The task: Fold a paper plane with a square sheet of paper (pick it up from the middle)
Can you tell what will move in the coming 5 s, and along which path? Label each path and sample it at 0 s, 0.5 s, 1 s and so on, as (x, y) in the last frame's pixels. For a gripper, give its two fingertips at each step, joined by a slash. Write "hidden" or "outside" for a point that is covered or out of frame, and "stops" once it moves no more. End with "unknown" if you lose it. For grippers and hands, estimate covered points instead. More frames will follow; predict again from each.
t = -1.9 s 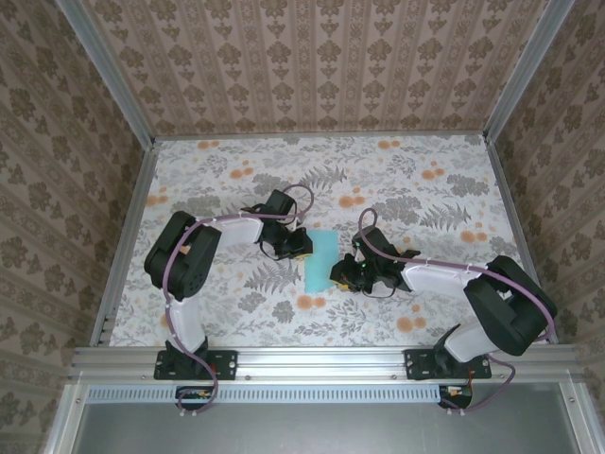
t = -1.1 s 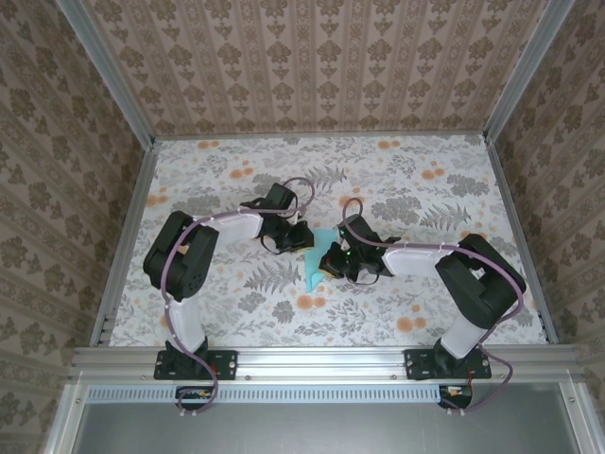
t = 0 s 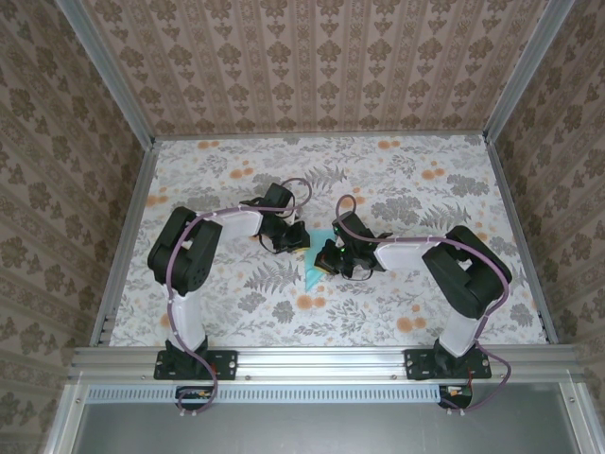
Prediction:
robot's left gripper: (306, 248)/(308, 247) (306, 248)/(308, 247) (307, 248)/(308, 248) (307, 248)/(308, 248) (307, 248)/(308, 248) (298, 243)/(302, 242) (292, 239)/(295, 237) (306, 260)/(306, 260) (309, 265)/(309, 265) stops

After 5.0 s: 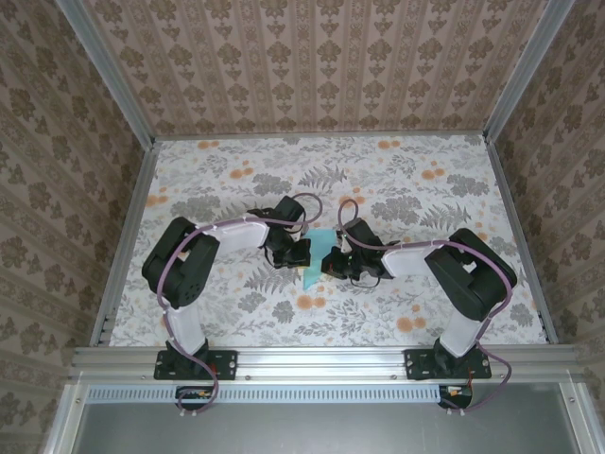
robot's left gripper: (305, 266)/(305, 266) (305, 265)/(305, 265) (305, 265)/(305, 265) (305, 265)/(305, 265) (305, 265)/(305, 265) (305, 265)/(305, 265) (305, 266)/(305, 266) (305, 266)/(305, 266) (305, 265)/(305, 265) (305, 265)/(305, 265) (298, 255)/(302, 254)
robot's right gripper: (322, 269)/(322, 270) (333, 256)/(333, 256) (328, 255)/(328, 255) (328, 250)/(328, 250) (333, 241)/(333, 241) (317, 272)/(317, 272) (313, 280)/(313, 280) (311, 287)/(311, 287) (316, 275)/(316, 275) (315, 271)/(315, 271) (313, 269)/(314, 269)

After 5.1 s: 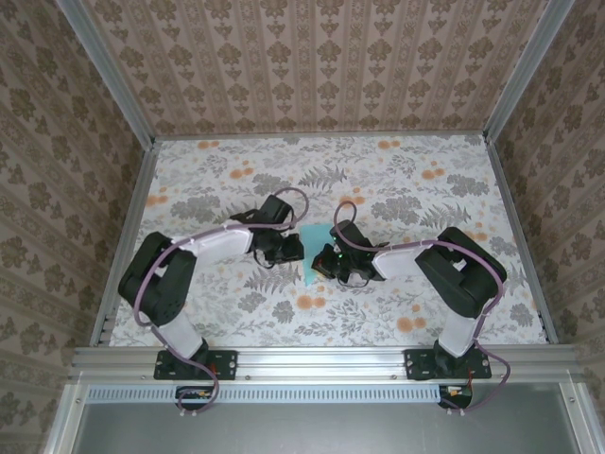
turquoise sheet of paper: (316, 249) (320, 246) (320, 246) (321, 246) (322, 246) (324, 244) stops
robot's left gripper: (297, 258)/(300, 257) (309, 268)/(309, 268) (308, 273)/(308, 273) (307, 273)/(307, 273) (306, 273)/(306, 273) (305, 271)/(305, 271) (302, 268)/(302, 268) (311, 261)/(311, 261) (313, 262)/(313, 262) (305, 262)/(305, 262) (292, 266)/(292, 266)
robot's right gripper: (314, 268)/(314, 268) (314, 264)/(314, 264) (314, 264)/(314, 264) (317, 264)/(317, 264) (322, 261)/(322, 261) (339, 245)/(339, 245) (326, 258)/(326, 258) stops

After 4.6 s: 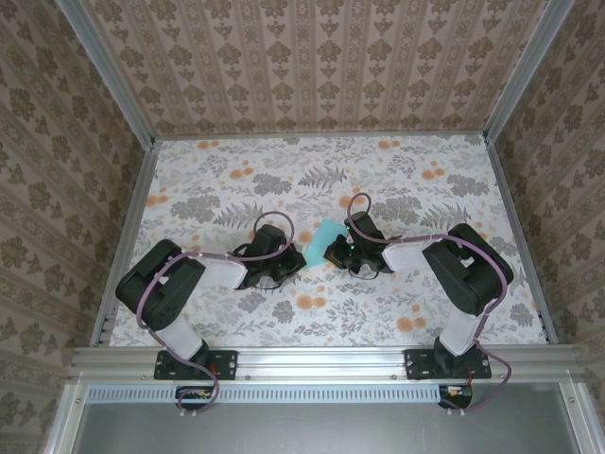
turquoise sheet of paper: (325, 243) (328, 244) (330, 245) (330, 245) (330, 245) (323, 244) (316, 244) (316, 245) (328, 245) (343, 245) (345, 241)
robot's left gripper: (303, 263)/(303, 263) (289, 266)/(289, 266) (289, 245)/(299, 242) (307, 250)/(312, 249) (305, 250)/(309, 249) (300, 246)/(304, 245) (292, 244)/(297, 243) (285, 242)/(291, 240) (286, 244)/(299, 243) (309, 244)/(322, 253) (322, 249)/(330, 262)
robot's right gripper: (327, 258)/(327, 258) (327, 258)/(327, 258) (340, 255)/(347, 258) (340, 254)/(351, 262) (332, 254)/(340, 260) (325, 249)/(330, 254) (319, 249)/(324, 254) (317, 249)/(319, 250) (334, 245)/(334, 245) (344, 245)/(344, 245) (344, 240)/(344, 240)

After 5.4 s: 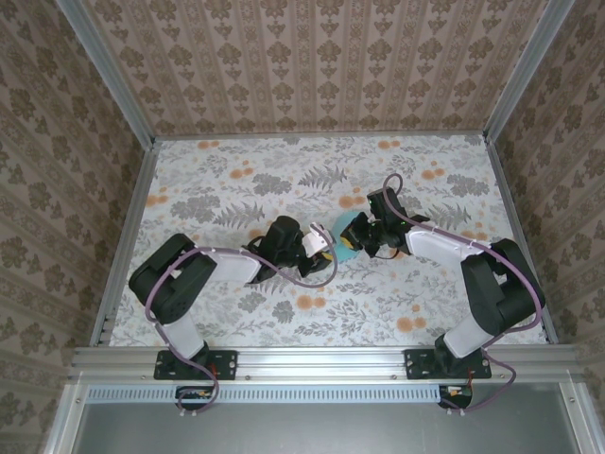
turquoise sheet of paper: (347, 236) (347, 253) (348, 256) (350, 255) (346, 248) (343, 242) (341, 240) (337, 240) (340, 235) stops
robot's left gripper: (327, 250)/(331, 257) (328, 250)/(328, 252) (329, 258)/(329, 259) (334, 256)/(334, 256) (333, 256)/(333, 256) (332, 257)/(332, 257) (325, 253)/(325, 253) (321, 253)/(321, 253) (324, 248)/(328, 252) (326, 247)/(329, 250) (321, 247)/(321, 247)
robot's right gripper: (342, 239)/(342, 239) (340, 239)/(347, 247) (344, 246)/(355, 256) (351, 242)/(362, 251) (350, 246)/(359, 253) (348, 244)/(355, 249) (344, 243)/(351, 247) (336, 244)/(342, 247) (338, 241)/(345, 246) (349, 235)/(355, 240) (347, 237)/(352, 242)

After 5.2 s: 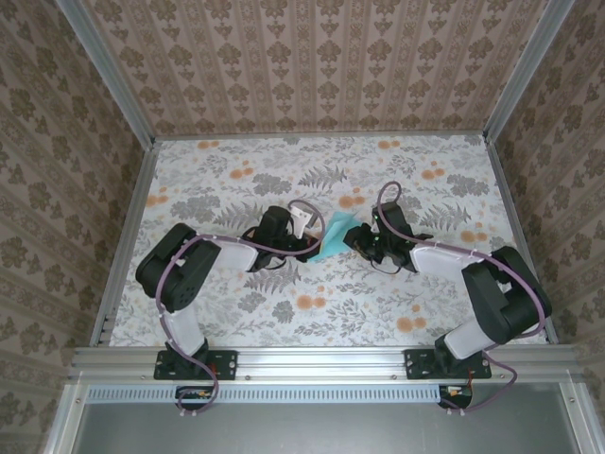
robot's left gripper: (321, 245)/(321, 245) (325, 244)/(325, 244) (327, 248)/(328, 248) (325, 247)/(330, 248) (328, 247)/(329, 248) (328, 249)/(328, 249) (328, 249)/(328, 249) (328, 251)/(330, 251) (317, 241)/(321, 241) (331, 245)/(333, 245) (331, 249)/(331, 249)

